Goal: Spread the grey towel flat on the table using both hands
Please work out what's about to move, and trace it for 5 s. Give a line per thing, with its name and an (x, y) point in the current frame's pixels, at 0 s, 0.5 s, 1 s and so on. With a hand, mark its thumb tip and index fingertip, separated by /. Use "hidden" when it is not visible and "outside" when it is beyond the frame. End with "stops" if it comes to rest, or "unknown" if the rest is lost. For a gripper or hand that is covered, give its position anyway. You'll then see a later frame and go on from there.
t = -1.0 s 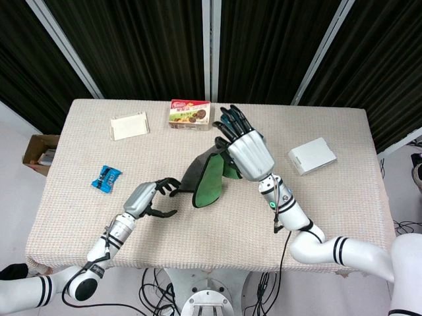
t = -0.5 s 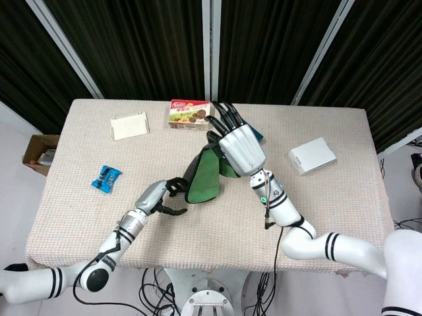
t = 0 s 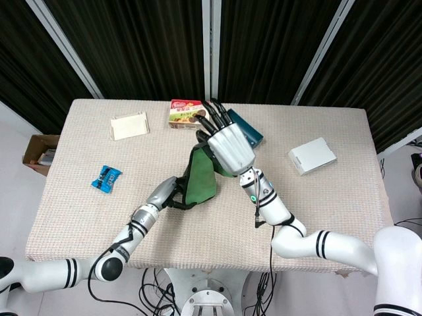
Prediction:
grey and green towel: (204, 172) (204, 172) (189, 137) (189, 154) (188, 177) (186, 187) (188, 193) stops
left hand: (193, 205)/(189, 187) (171, 190)/(169, 176) (144, 138)/(140, 126) (144, 162)/(141, 153) (140, 203)/(139, 193) (137, 220)/(138, 206) (134, 230)/(142, 209) (128, 233)/(138, 209) (129, 232)/(138, 211) (142, 227)/(149, 211) (146, 226)/(151, 213)
right hand: (198, 133)/(195, 117) (219, 135)/(215, 119) (224, 115)/(223, 104) (234, 153)/(231, 143) (235, 193)/(231, 182) (231, 208)/(227, 199) (239, 229)/(220, 206) (245, 227)/(223, 197) (252, 218)/(232, 187) (257, 216)/(240, 183) (260, 216)/(244, 181)

